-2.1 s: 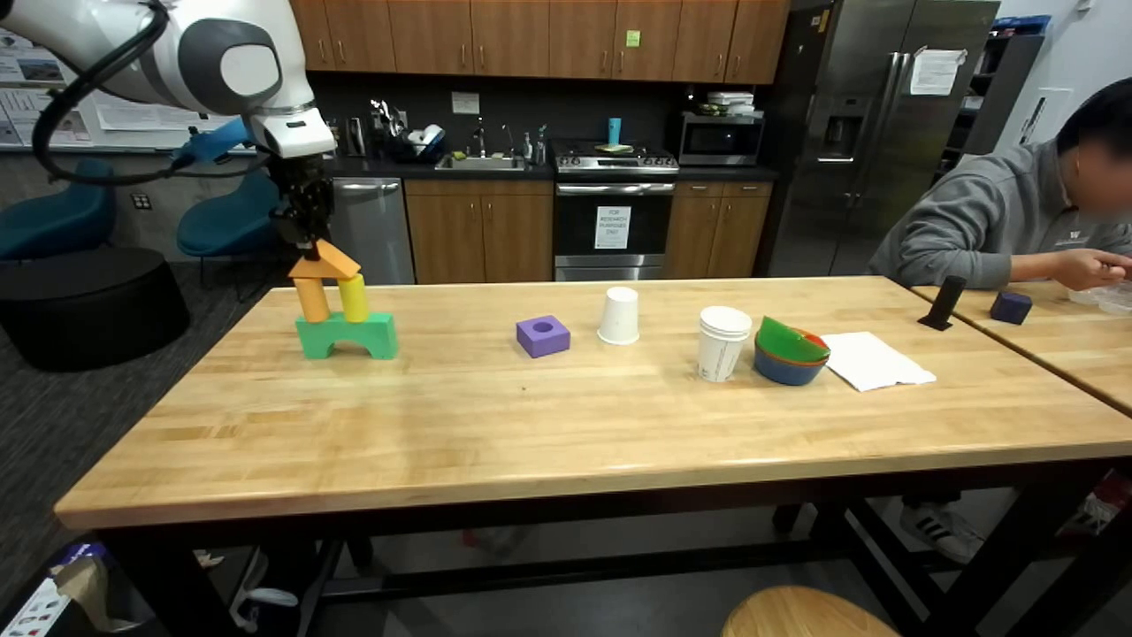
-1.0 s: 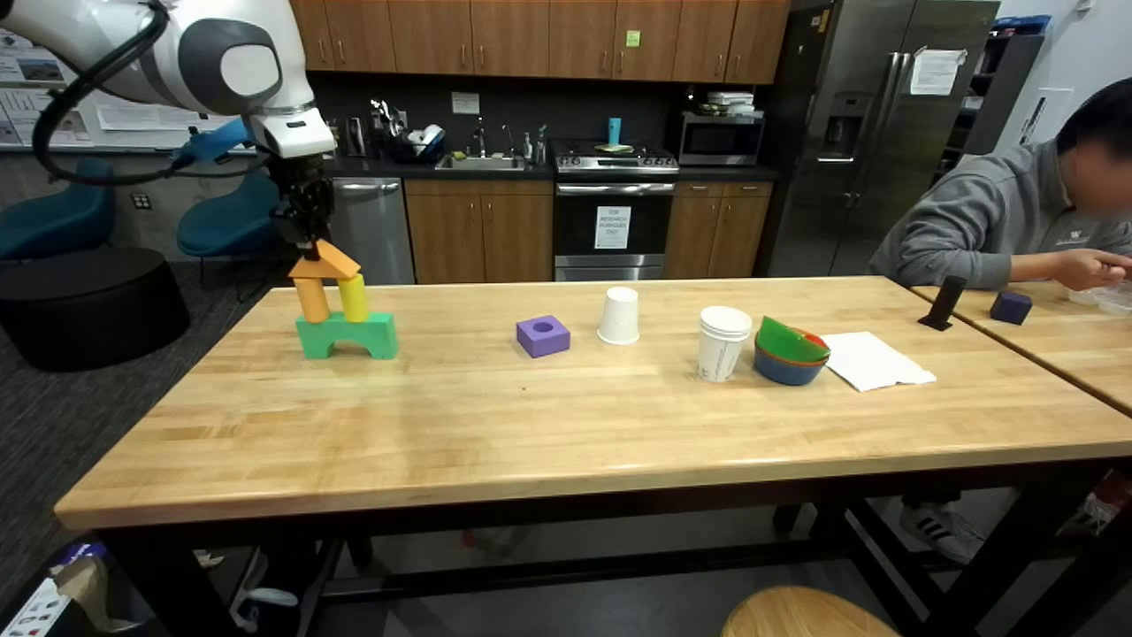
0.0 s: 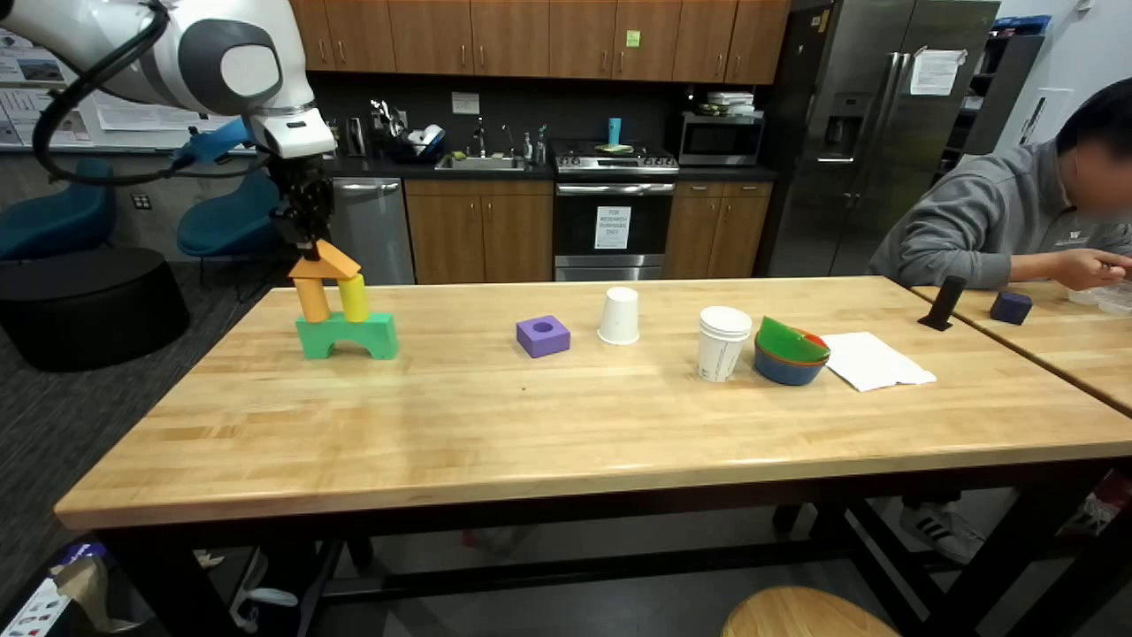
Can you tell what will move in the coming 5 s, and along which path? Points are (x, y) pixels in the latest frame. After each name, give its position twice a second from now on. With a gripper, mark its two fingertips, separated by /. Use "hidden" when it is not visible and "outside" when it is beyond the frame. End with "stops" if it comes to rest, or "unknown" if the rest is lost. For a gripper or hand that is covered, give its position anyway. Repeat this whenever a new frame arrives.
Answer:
gripper: (315, 261)/(325, 249) (315, 261)/(325, 249) (315, 261)/(325, 249) (311, 266)/(329, 244) (310, 267)/(330, 243) (309, 267)/(330, 243) (307, 267)/(331, 240) (306, 261)/(330, 233) (306, 260)/(330, 233) (319, 255)/(340, 225) (327, 216)/(343, 182)

